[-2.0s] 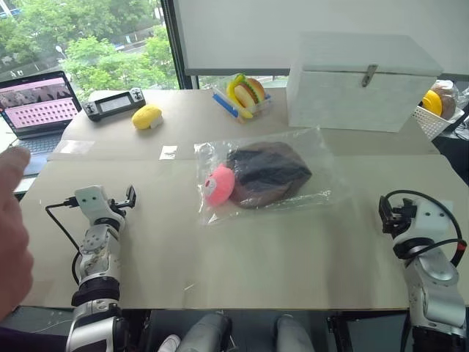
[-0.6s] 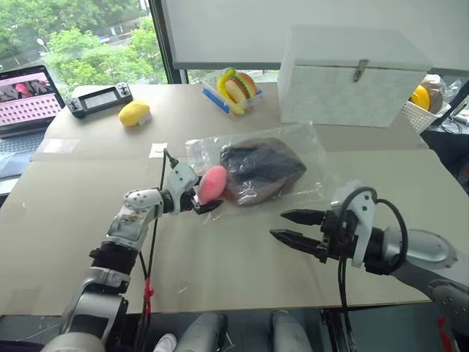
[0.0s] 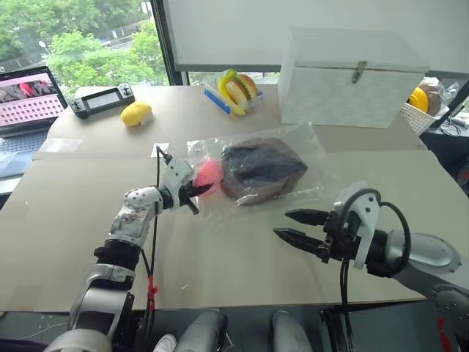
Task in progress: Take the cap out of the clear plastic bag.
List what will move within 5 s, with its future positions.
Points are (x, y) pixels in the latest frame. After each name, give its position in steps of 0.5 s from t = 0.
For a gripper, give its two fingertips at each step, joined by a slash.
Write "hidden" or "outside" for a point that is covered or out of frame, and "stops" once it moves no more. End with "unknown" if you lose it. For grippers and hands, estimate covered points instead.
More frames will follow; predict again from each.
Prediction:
pink plush toy: (207, 177) (129, 136) (117, 141) (123, 139) (117, 143) (111, 147) (105, 149) (101, 150) (94, 153) (85, 157) (85, 157)
clear plastic bag: (259, 172) (259, 172) (256, 171) (259, 172) (254, 173) (250, 173) (243, 173) (239, 173) (231, 170) (222, 166) (222, 166)
brown cap: (262, 170) (262, 170) (260, 170) (263, 170) (258, 171) (254, 171) (248, 171) (243, 170) (235, 168) (222, 165) (221, 163)
left gripper: (214, 184)/(199, 175) (141, 133)/(121, 131) (130, 133)/(107, 131) (139, 115)/(100, 111) (155, 162)/(130, 147) (166, 188)/(148, 164) (169, 184)/(151, 161) (171, 182)/(152, 160) (173, 181)/(154, 159) (174, 182)/(155, 160) (179, 183)/(161, 161)
right gripper: (273, 230)/(284, 213) (272, 228)/(283, 213) (273, 227)/(286, 213) (275, 228)/(287, 213) (283, 217)/(297, 202) (283, 214)/(296, 198) (266, 222)/(272, 205) (267, 203)/(273, 187) (250, 199)/(254, 186) (238, 193)/(241, 187) (236, 190)/(239, 186)

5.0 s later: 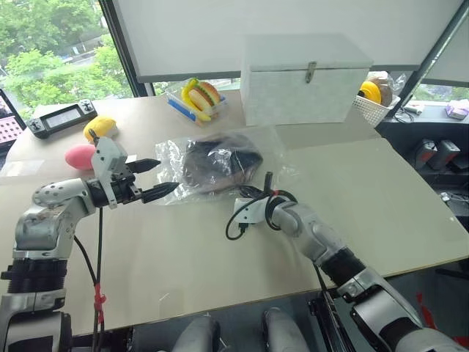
clear plastic bag: (222, 166) (289, 185) (264, 195) (218, 204) (239, 207) (250, 182) (242, 180) stops
brown cap: (221, 163) (291, 183) (265, 188) (220, 196) (242, 202) (250, 179) (242, 180) stops
left gripper: (180, 183)/(161, 161) (185, 183)/(167, 162) (189, 182)/(172, 160) (194, 180)/(177, 158) (197, 180)/(181, 159) (200, 181)/(184, 159) (201, 181)/(186, 158) (205, 186)/(193, 160) (201, 191)/(192, 162) (191, 205)/(188, 173) (195, 206)/(194, 175)
right gripper: (236, 190)/(239, 186) (327, 207)/(330, 203) (293, 215)/(294, 211) (244, 227)/(244, 223) (289, 218)/(289, 214) (293, 175)/(293, 170) (309, 186)/(309, 169) (281, 214)/(289, 193) (229, 221)/(246, 198) (247, 233)/(266, 206) (255, 236)/(277, 208)

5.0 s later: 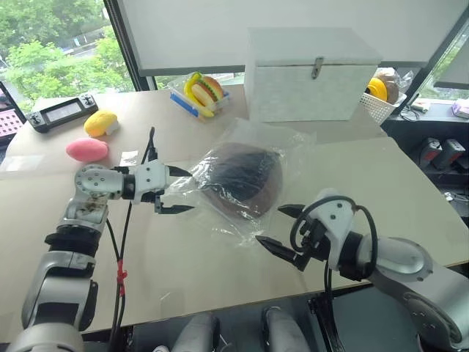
clear plastic bag: (242, 179) (243, 179) (252, 177) (275, 170) (282, 169) (285, 167) (284, 166) (281, 167) (277, 166) (270, 165) (272, 167)
brown cap: (242, 180) (242, 180) (249, 181) (270, 181) (278, 178) (289, 175) (286, 174) (283, 175) (276, 172) (269, 172) (273, 177)
left gripper: (195, 207)/(193, 175) (201, 191)/(204, 178) (213, 185)/(216, 179) (247, 174)/(249, 169) (265, 161)/(267, 156) (265, 158)/(267, 153) (264, 153)/(265, 147) (264, 154)/(265, 148) (263, 153)/(264, 147) (260, 154)/(261, 148) (257, 154)/(258, 148)
right gripper: (255, 236)/(277, 208) (255, 233)/(277, 205) (245, 226)/(268, 200) (233, 202)/(256, 183) (232, 220)/(254, 186) (267, 199)/(280, 172) (271, 190)/(295, 172) (269, 194)/(292, 180) (252, 183)/(281, 161) (259, 185)/(276, 170) (276, 197)/(282, 192)

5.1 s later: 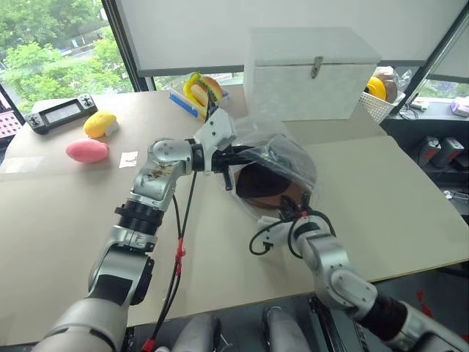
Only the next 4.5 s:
pink plush toy: (87, 151) (85, 153) (85, 153) (82, 155) (82, 155) (81, 156) stops
clear plastic bag: (272, 167) (270, 167) (265, 157) (264, 163) (239, 163) (221, 167) (213, 175) (207, 182) (207, 175) (207, 169)
brown cap: (273, 177) (267, 188) (255, 185) (317, 123) (366, 51) (320, 147) (311, 168) (304, 185) stops
left gripper: (256, 154)/(257, 148) (256, 155)/(256, 149) (256, 155)/(256, 150) (251, 150)/(251, 144) (205, 164)/(205, 161) (190, 175)/(181, 166) (182, 197)/(164, 180) (177, 219)/(154, 197) (143, 209)/(121, 203) (116, 200)/(94, 208)
right gripper: (279, 199)/(284, 196) (276, 213)/(280, 209) (269, 208)/(272, 204) (341, 152)/(344, 146) (388, 111)/(393, 105) (336, 173)/(344, 167) (322, 196)/(336, 190) (309, 222)/(336, 213) (331, 205)/(360, 202) (349, 192)/(378, 194)

